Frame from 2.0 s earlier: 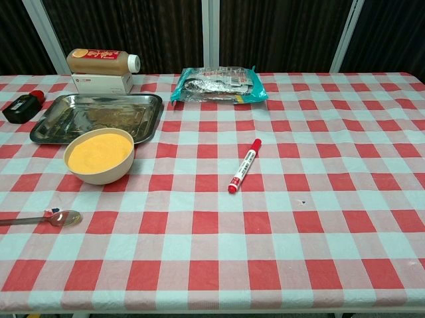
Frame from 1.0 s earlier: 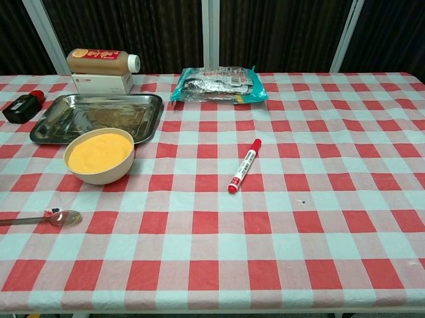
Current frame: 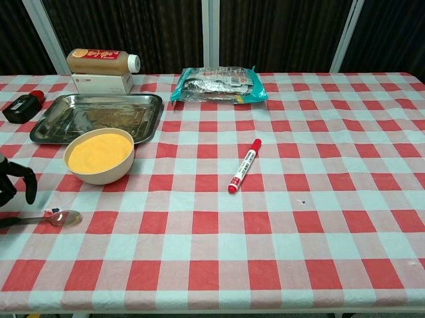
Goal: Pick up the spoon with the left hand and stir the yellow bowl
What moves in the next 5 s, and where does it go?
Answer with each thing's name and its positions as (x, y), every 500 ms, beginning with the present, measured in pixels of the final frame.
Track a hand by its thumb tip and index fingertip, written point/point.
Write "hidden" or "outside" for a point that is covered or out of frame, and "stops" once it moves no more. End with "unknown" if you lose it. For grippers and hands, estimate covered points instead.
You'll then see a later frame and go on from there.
metal spoon: (41, 219) (41, 219) (41, 220) (16, 185) (40, 136) (71, 143) (75, 146) (75, 146) (75, 146) (72, 142) (66, 128)
left robot hand: (19, 220)/(31, 202) (27, 225)/(34, 213) (29, 222)/(35, 214) (0, 186)/(6, 179) (25, 138)/(30, 130) (58, 141)/(64, 134) (60, 143)/(70, 130) (63, 147)/(68, 137) (64, 146)/(68, 139) (60, 142)/(64, 136) (50, 120)/(55, 113)

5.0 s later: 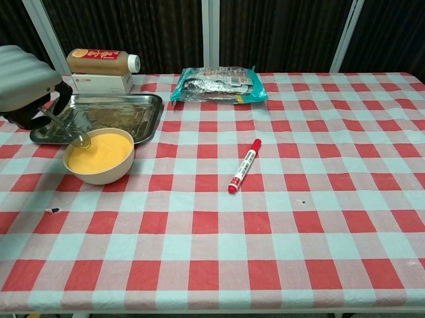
metal spoon: (66, 128) (75, 130) (84, 139) (88, 140) (77, 131) (87, 140) (81, 130) (71, 125) (70, 121) (66, 127) (73, 117)
left robot hand: (50, 120)/(55, 113) (62, 121)/(68, 116) (74, 134)/(80, 129) (78, 135)/(84, 129) (63, 121)/(70, 115) (76, 134)/(82, 129) (68, 120)/(75, 115) (62, 118)/(69, 113) (63, 113)/(70, 109) (58, 119)/(66, 115) (64, 109)/(72, 105)

